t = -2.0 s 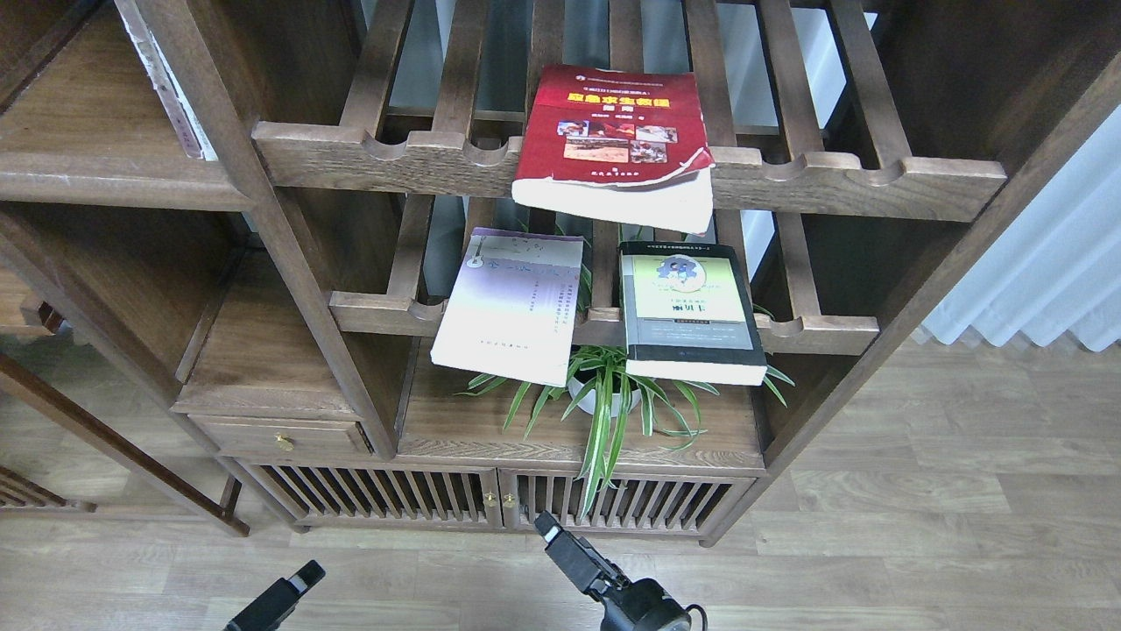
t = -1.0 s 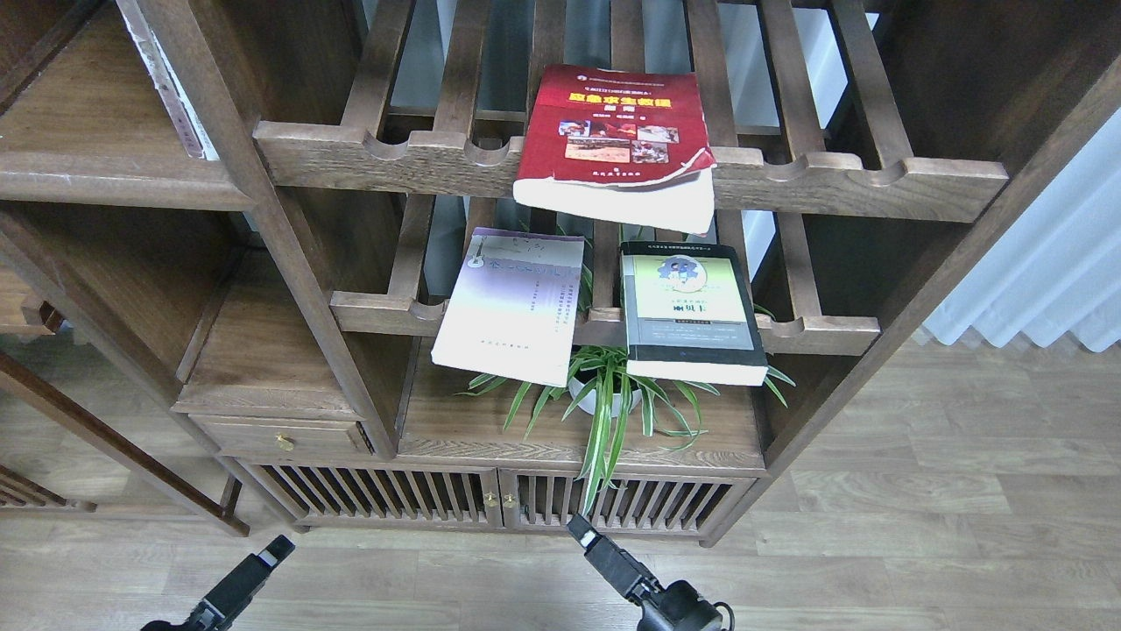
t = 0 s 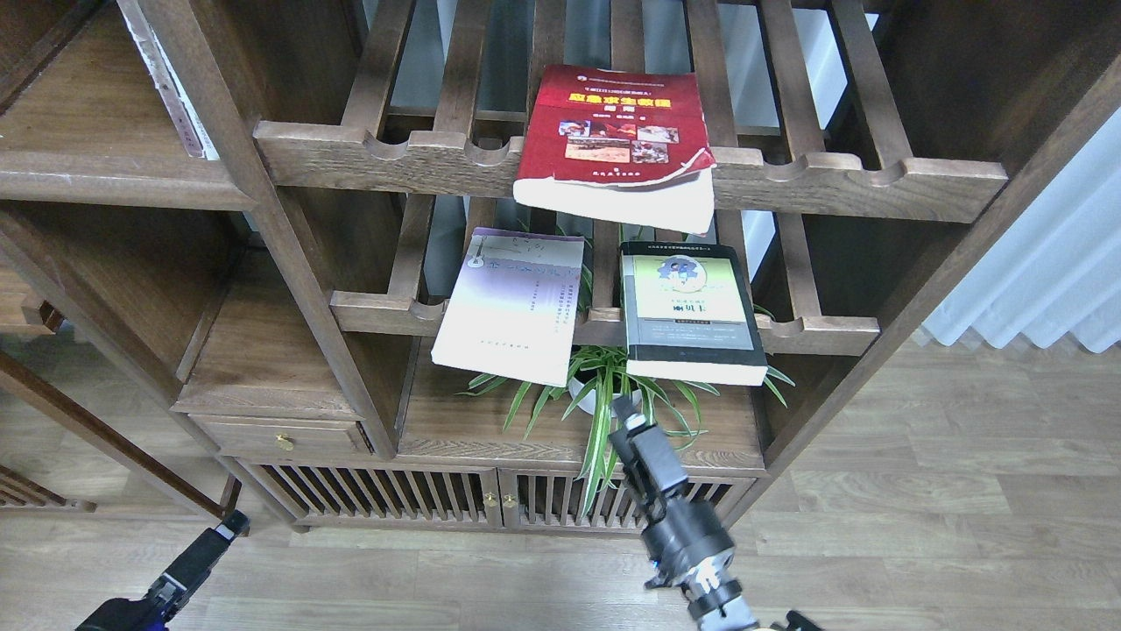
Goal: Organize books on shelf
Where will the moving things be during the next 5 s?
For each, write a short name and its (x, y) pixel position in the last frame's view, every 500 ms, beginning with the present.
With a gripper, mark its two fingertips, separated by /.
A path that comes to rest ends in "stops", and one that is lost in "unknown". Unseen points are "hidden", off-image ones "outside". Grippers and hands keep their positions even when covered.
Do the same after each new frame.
black and green book: (690, 310) (690, 310) (686, 311) (678, 321) (615, 475) (546, 542) (530, 553) (524, 562) (524, 571) (519, 570) (422, 530)
robot's left gripper: (212, 508)/(271, 559) (209, 502)/(268, 553) (197, 492)/(259, 540) (187, 474)/(251, 520) (247, 494)/(308, 539) (325, 519)/(382, 568) (416, 509)/(470, 554) (458, 527)/(494, 558) (484, 539)/(491, 545) (490, 554)/(494, 558) (391, 506)/(395, 510)
robot's right gripper: (647, 407)/(576, 441) (683, 353)/(615, 373) (703, 333)/(672, 338) (679, 355)/(678, 356) (632, 494)/(630, 495) (563, 571)/(560, 573) (545, 584)/(543, 586) (543, 596)/(540, 599) (543, 609)/(540, 611) (549, 600)/(545, 604) (581, 576)/outside

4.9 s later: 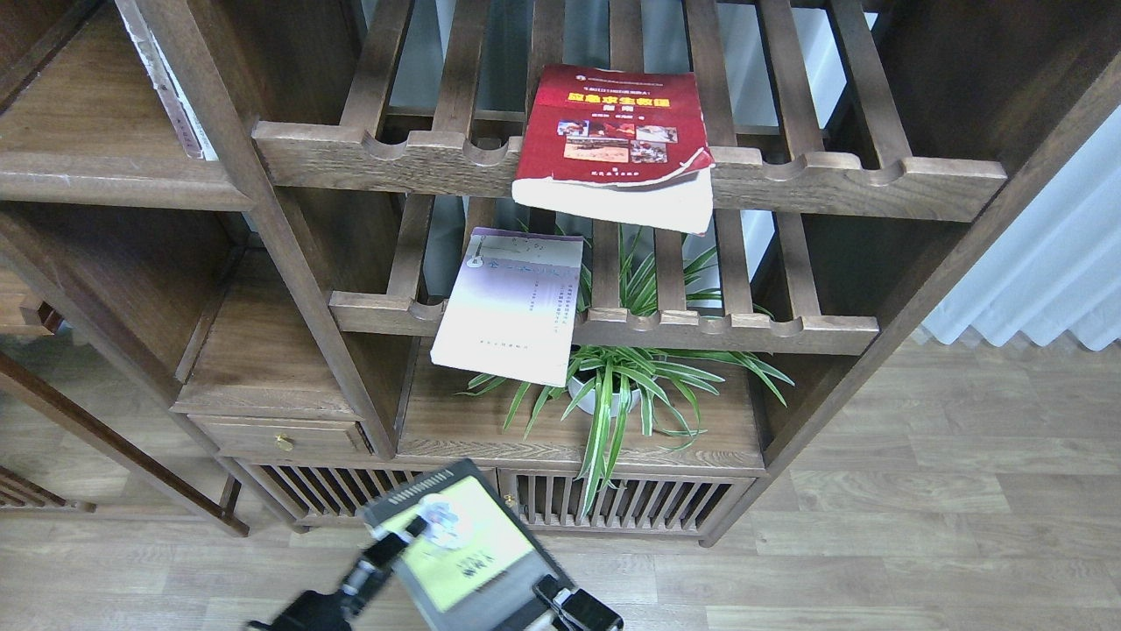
black and green book: (466, 552) (204, 391) (7, 135) (21, 33) (55, 16) (80, 35) (103, 54) (112, 61) stops
robot's left gripper: (424, 520)/(428, 524) (186, 385)/(191, 389) outside outside outside outside outside outside/(20, 172) (22, 324)/(117, 373) (0, 441)/(91, 477) outside/(86, 496)
robot's right gripper: (581, 576)/outside (584, 580)/outside (590, 590)/outside (592, 595)/outside (592, 597)/outside (594, 592)/outside (610, 575)/(554, 625) (613, 551)/(558, 599) (606, 474)/(551, 521) (609, 385)/(548, 425) (602, 348)/(539, 390)

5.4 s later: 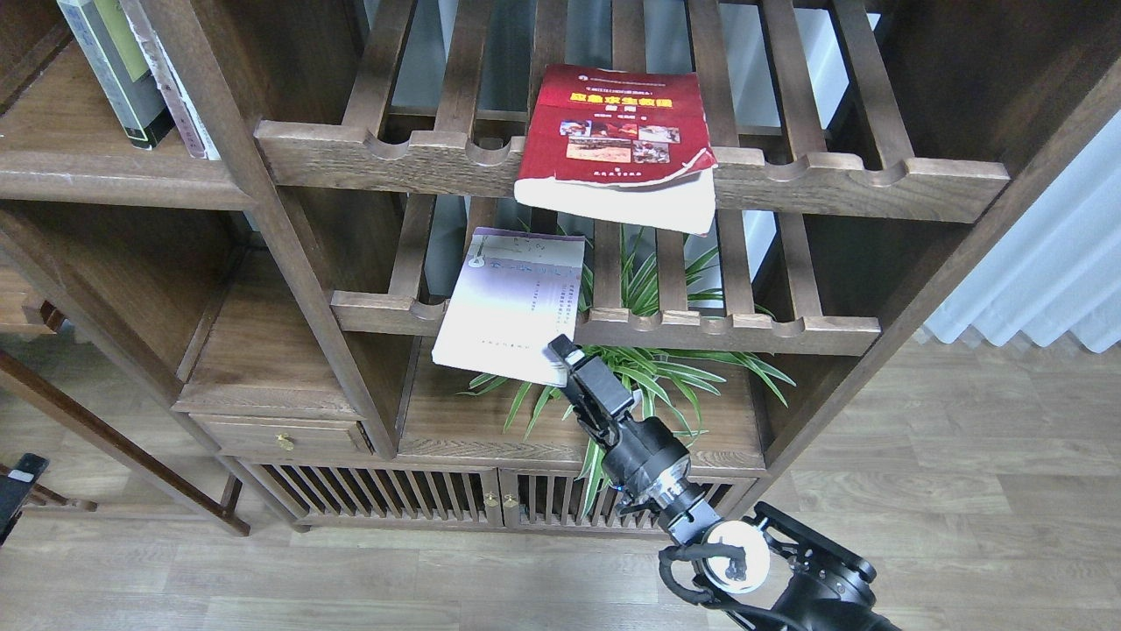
pale lavender book: (511, 305) (511, 305) (511, 305) (511, 305) (495, 310) (459, 391) (430, 505) (417, 539) (423, 540) (421, 544) (422, 550)
robot's left gripper: outside/(84, 494) outside/(86, 492) outside/(89, 487) (5, 452)/(96, 487) (17, 454)/(106, 490) (160, 472)/(230, 513) (272, 487)/(333, 531) (367, 490)/(421, 528) (401, 490)/(431, 509) (335, 517)/(390, 558) (367, 509)/(422, 548)
robot's right gripper: (588, 338)/(527, 384) (575, 333)/(515, 380) (570, 324)/(514, 365) (550, 339)/(529, 354) (532, 334)/(530, 337) (486, 482)/(484, 485) (467, 563)/(465, 566) (451, 584)/(449, 587) (449, 598)/(447, 602) stops

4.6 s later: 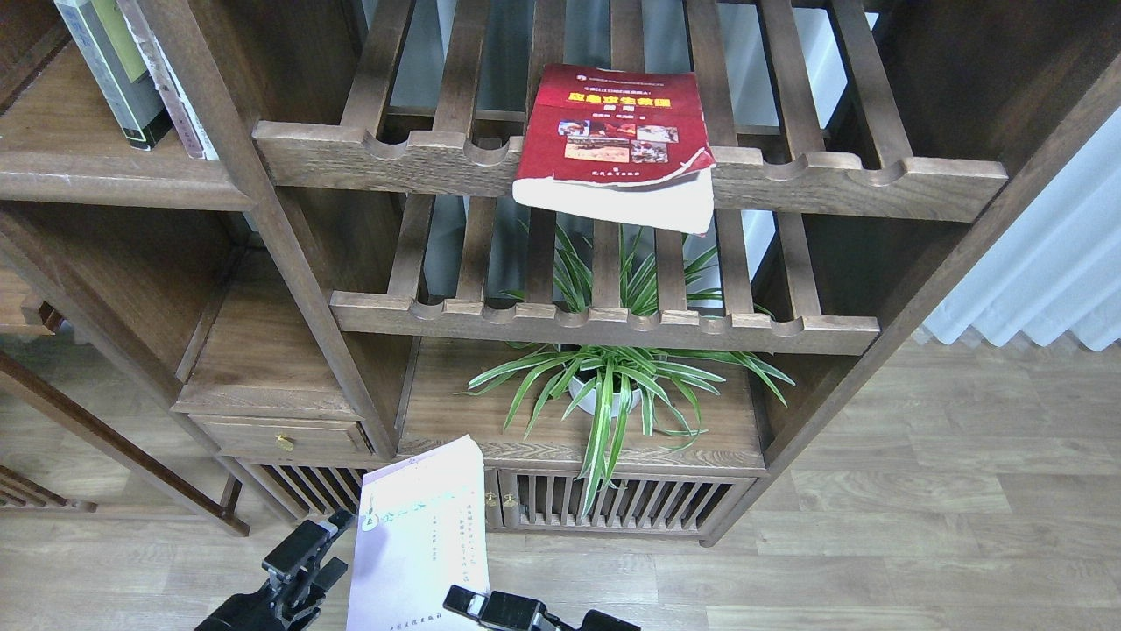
pale lavender book: (420, 545) (422, 551) (424, 552) (426, 550) (405, 550) (360, 525) (187, 374) (32, 216) hidden (12, 12) (40, 46)
robot's left gripper: (333, 518)/(389, 559) (372, 508)/(427, 546) (392, 504)/(429, 529) (404, 510)/(422, 523) (369, 513)/(384, 526) (322, 485)/(335, 497) (152, 339)/(170, 350) outside outside outside outside
robot's right gripper: (451, 598)/(450, 602) (450, 603)/(449, 607) (451, 608)/(449, 612) (453, 606)/(451, 610) (465, 588)/(463, 592) (495, 553)/outside (494, 557)/outside (495, 560)/outside (495, 562)/outside (495, 560)/outside (499, 554)/outside

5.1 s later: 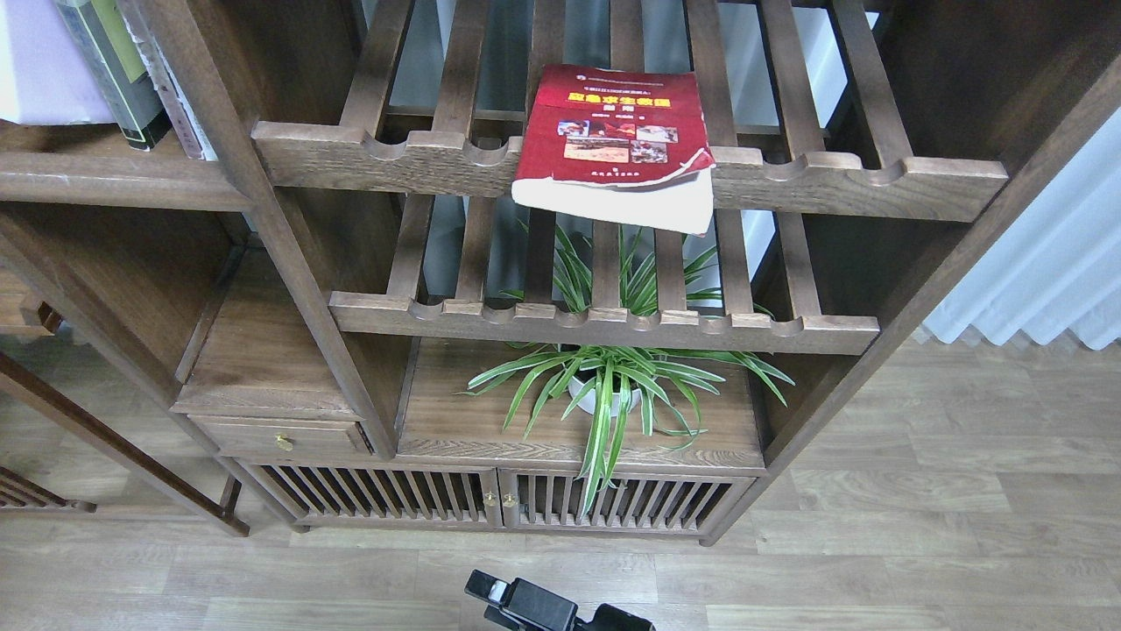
pale lavender book: (46, 53) (78, 61) stops
robot's left gripper: outside outside outside outside/(84, 303) outside/(93, 366) outside/(92, 370) outside/(89, 371) stops
robot's right gripper: (499, 554)/outside (516, 528)/(472, 602) (525, 490)/(475, 559) (527, 355)/(468, 416) (526, 175)/(453, 245) (593, 125)/(512, 187) (643, 173)/(562, 225) (669, 158)/(584, 208) (662, 157)/(577, 210) (660, 132)/(573, 188) (649, 143)/(567, 196)

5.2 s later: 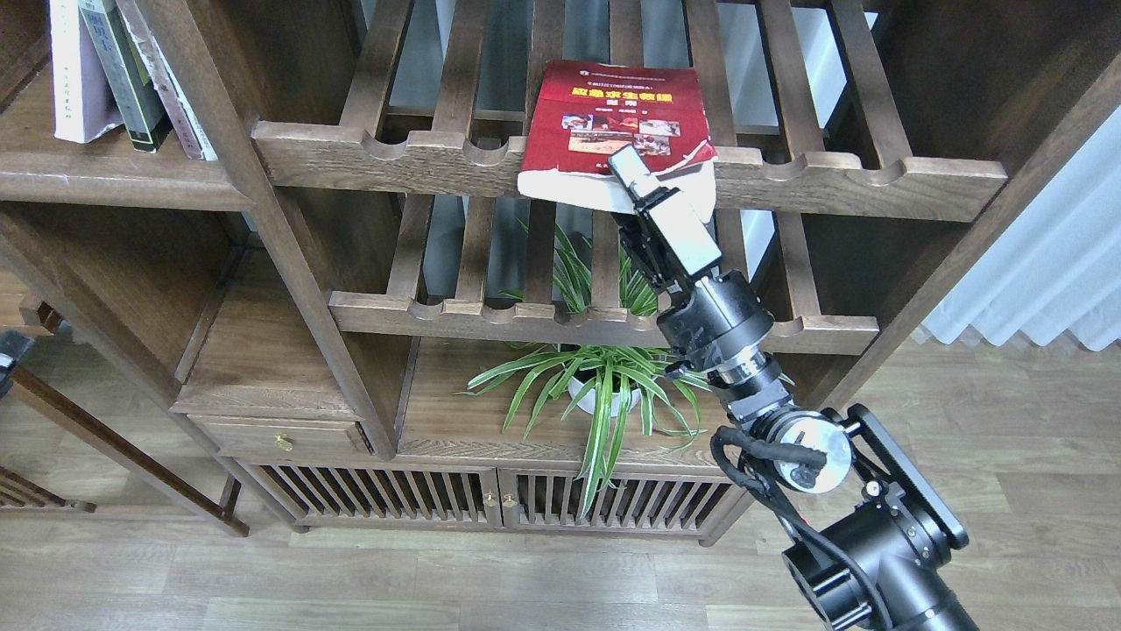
red book: (618, 137) (620, 127) (590, 134) (526, 279) (514, 411) (482, 441) (474, 462) (476, 475) (463, 478) (457, 486) (450, 493)
robot's left gripper: outside/(80, 373) outside/(79, 372) outside/(93, 375) (160, 381)/(241, 420) (288, 392)/(361, 434) (406, 413)/(464, 450) (460, 416)/(476, 427) (442, 428)/(450, 434) (379, 406)/(429, 441) (418, 424)/(439, 441) (407, 430)/(412, 434)
robot's right gripper: (652, 140)/(570, 192) (640, 127)/(599, 152) (595, 167)/(592, 168) (535, 365)/(534, 367) (520, 474)/(518, 477) (488, 496)/(487, 498) (467, 521)/(465, 524) (472, 514)/(470, 517) (467, 531)/(466, 533) (465, 537)/(464, 539) (477, 522)/(456, 559)

